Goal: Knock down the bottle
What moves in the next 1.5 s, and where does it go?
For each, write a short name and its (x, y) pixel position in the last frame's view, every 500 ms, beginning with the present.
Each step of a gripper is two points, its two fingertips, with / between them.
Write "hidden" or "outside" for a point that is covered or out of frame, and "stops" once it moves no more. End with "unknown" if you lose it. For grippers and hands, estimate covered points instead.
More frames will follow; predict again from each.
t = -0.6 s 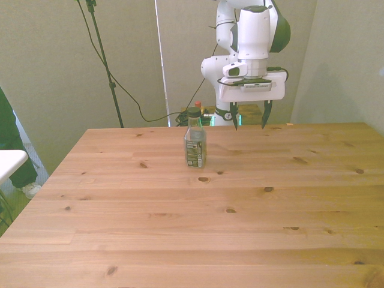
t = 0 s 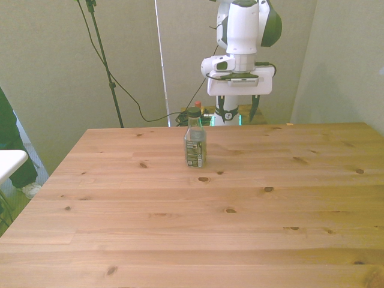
robot gripper: (224, 123)/(250, 122) (200, 114)/(215, 115) (192, 112)/(198, 113) (192, 115)/(196, 116)

